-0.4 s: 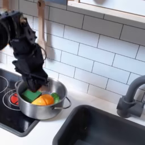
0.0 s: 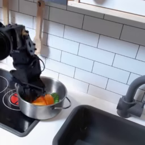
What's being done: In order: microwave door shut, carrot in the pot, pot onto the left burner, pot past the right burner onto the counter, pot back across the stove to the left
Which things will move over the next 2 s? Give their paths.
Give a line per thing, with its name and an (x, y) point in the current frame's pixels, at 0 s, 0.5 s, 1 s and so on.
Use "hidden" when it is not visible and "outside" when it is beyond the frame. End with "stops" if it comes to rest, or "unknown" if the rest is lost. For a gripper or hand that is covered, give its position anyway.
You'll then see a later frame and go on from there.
steel pot: (42, 98) (42, 98) (37, 97) (20, 93) (10, 91)
orange toy carrot: (46, 101) (48, 101) (44, 100) (28, 94) (19, 91)
green block: hidden (31, 98) (27, 96) (10, 92) (1, 91)
gripper: (31, 95) (33, 97) (25, 92) (5, 90) outside

